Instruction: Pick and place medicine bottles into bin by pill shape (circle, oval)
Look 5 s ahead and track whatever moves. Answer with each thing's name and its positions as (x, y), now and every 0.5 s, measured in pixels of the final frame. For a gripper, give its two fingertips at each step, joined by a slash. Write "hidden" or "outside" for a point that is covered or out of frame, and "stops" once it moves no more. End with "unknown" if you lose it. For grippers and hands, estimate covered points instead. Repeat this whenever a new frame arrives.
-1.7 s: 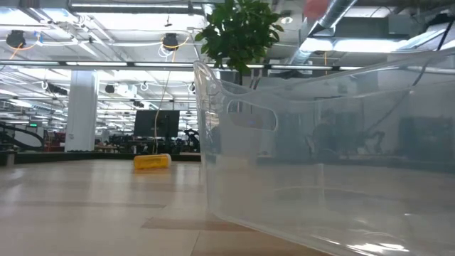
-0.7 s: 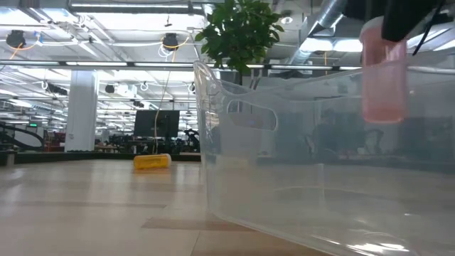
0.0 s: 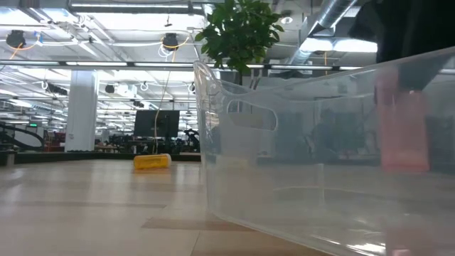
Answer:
red pill bottle: (402, 119) (403, 135) (404, 148) stops
clear plastic bin: (340, 154) (343, 156) (346, 158) (348, 159) stops
robot's right gripper: (404, 91)/(385, 100) (404, 105)/(383, 110) (410, 124)/(388, 125) (419, 125)/(386, 127) (442, 100)/(391, 112) outside/(292, 17) (249, 55)/(249, 61) (241, 110)/(238, 110) (227, 132)/(224, 131) (222, 143)/(220, 141) (217, 127)/(215, 127)

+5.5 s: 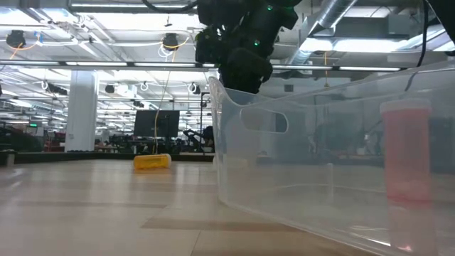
robot's left gripper: outside (163, 36)/(168, 4) (160, 64)/(168, 37) (165, 29)/outside (143, 37)/(145, 5) (160, 42)/(161, 6) outside outside outside outside outside
robot's right gripper: (217, 127)/(215, 127) (217, 126)/(215, 126) (213, 121)/(212, 121) (210, 112)/(208, 113) (210, 112)/(209, 114) (210, 112)/(210, 114) (226, 119)/(228, 121) (223, 116)/(218, 117) (223, 134)/(219, 131) (224, 156)/(221, 150) (238, 173)/(233, 167)

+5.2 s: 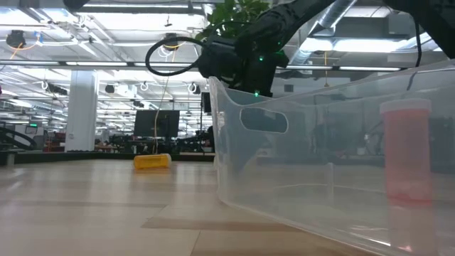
yellow pill bottle: (232, 163) (225, 157) (194, 132) hidden hidden hidden hidden hidden hidden hidden hidden
robot's right gripper: (238, 174)/(233, 168) (236, 171)/(234, 168) (183, 121)/(186, 124) (164, 0)/(167, 10) outside outside outside outside outside outside outside

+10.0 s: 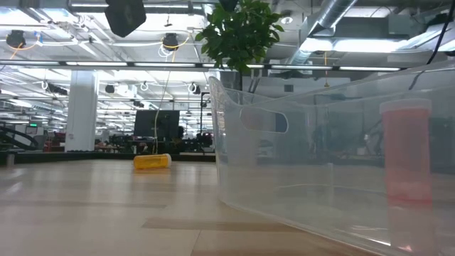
yellow pill bottle: hidden hidden hidden hidden hidden hidden hidden hidden (317, 142) (304, 142) (311, 155)
robot's right gripper: outside outside outside outside outside outside outside outside/(296, 15) (316, 115)/(306, 117) (303, 113)/(297, 113) (316, 130)/(308, 127)

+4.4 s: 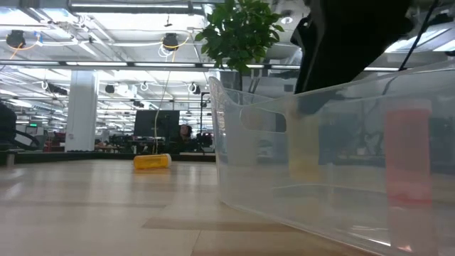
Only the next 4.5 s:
yellow pill bottle: (302, 139) (311, 155) (314, 152) (313, 151) (308, 151) stops
robot's left gripper: outside outside outside (125, 59)/(131, 38) (139, 129)/(148, 127) (137, 160)/(144, 162) (134, 167)/(138, 168) (135, 168)/(135, 168) (136, 155)/(136, 155) (138, 118)/(148, 115)
robot's right gripper: (301, 113)/(296, 113) (316, 130)/(309, 127) (335, 136)/(316, 133) (328, 80)/(305, 90) outside/(317, 9) outside outside outside outside/(291, 2) outside

